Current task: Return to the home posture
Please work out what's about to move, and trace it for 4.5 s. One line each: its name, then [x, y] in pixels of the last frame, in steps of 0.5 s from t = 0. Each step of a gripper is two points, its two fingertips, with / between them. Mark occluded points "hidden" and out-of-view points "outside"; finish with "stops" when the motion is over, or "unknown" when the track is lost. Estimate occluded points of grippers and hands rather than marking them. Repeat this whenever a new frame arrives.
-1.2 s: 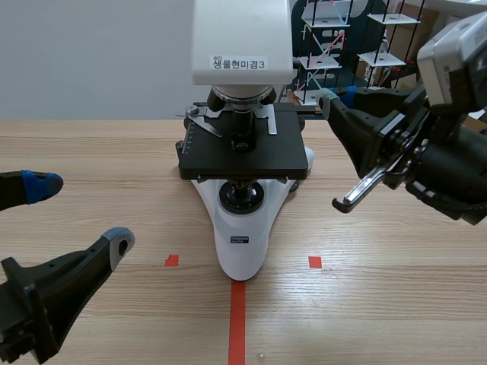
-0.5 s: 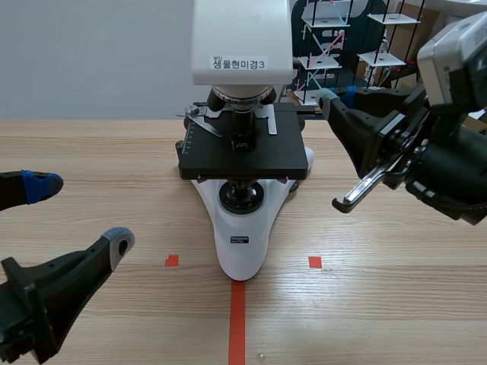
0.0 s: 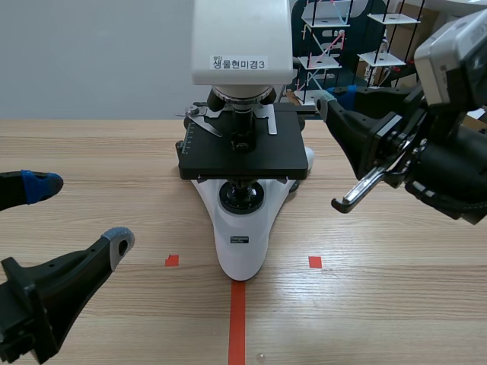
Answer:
robot's right gripper: [336, 97]/[339, 94] [306, 170]/[359, 123] [349, 271]/[416, 204] [408, 241]/[479, 185] [412, 253]/[483, 195] stops

